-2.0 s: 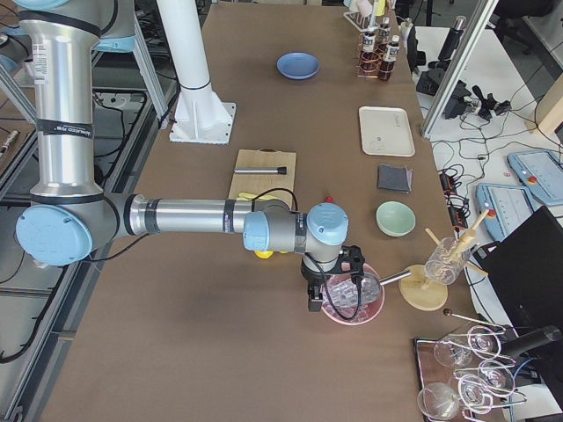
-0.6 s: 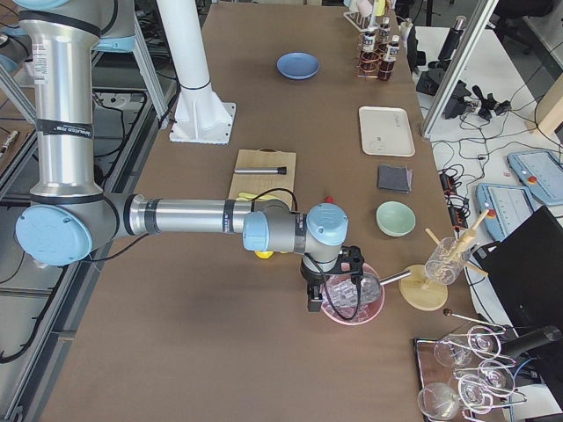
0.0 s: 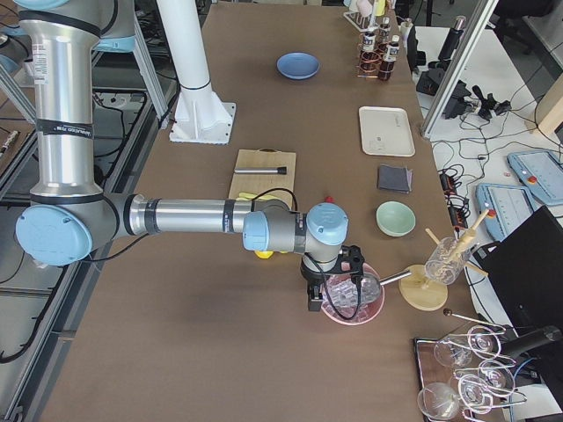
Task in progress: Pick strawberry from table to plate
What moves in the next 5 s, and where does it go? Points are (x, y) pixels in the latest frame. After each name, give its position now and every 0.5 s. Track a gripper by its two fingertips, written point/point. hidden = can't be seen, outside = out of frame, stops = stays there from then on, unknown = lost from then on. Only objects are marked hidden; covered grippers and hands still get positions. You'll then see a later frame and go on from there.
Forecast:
blue plate: (298, 65) (298, 65) (298, 65) (298, 65) (298, 65) (298, 65) (298, 65) (298, 67) (298, 68) (301, 72) (315, 91)
robot's left gripper: outside outside outside (329, 1)/(324, 6) (321, 30)/(317, 36) (312, 46)/(308, 50) (307, 55)/(303, 59) (305, 58)/(303, 60) (304, 59)/(303, 59) (312, 63)/(312, 64) (322, 80)/(322, 80)
robot's right gripper: (311, 274)/(312, 305) (311, 274)/(312, 305) (314, 271)/(316, 301) (324, 244)/(329, 273) (327, 234)/(332, 261) stops

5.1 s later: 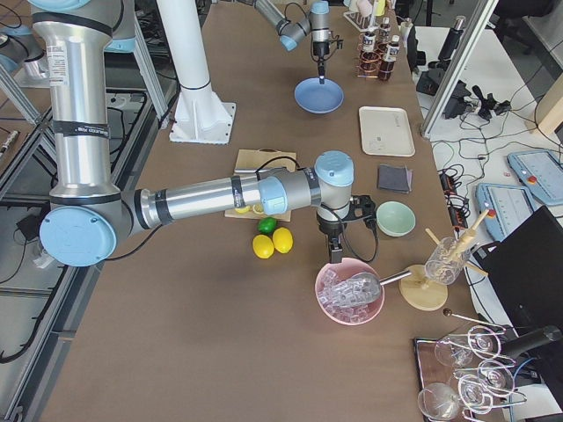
blue plate: (318, 95) (318, 105) (317, 116) (317, 122) stops
robot's left gripper: (322, 85)/(322, 85) (319, 102)/(319, 102) (318, 108)/(318, 108) (322, 105)/(321, 107) (329, 72)/(327, 78) (336, 27)/(330, 32) outside/(328, 2) outside stops
robot's right gripper: (328, 235)/(334, 261) (328, 235)/(334, 261) (328, 235)/(333, 261) (333, 225)/(337, 250) (338, 201)/(341, 224) (337, 183)/(338, 203) (333, 173)/(335, 192) (332, 183)/(334, 201) (332, 192)/(333, 209) (329, 193)/(330, 207) (329, 191)/(329, 198)

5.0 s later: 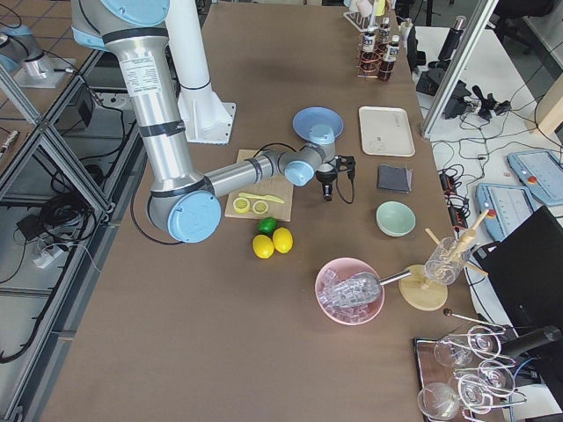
red strawberry: (328, 199) hidden hidden hidden (315, 126) stops
robot's right gripper: (329, 193)/(329, 199) (334, 162)/(333, 168) (327, 130)/(324, 136) (320, 122)/(317, 127) (316, 123)/(313, 128) (323, 117)/(317, 131) (342, 131)/(338, 146) (344, 180)/(347, 199) (333, 230)/(340, 256) (303, 274)/(307, 305) (293, 283)/(296, 315)

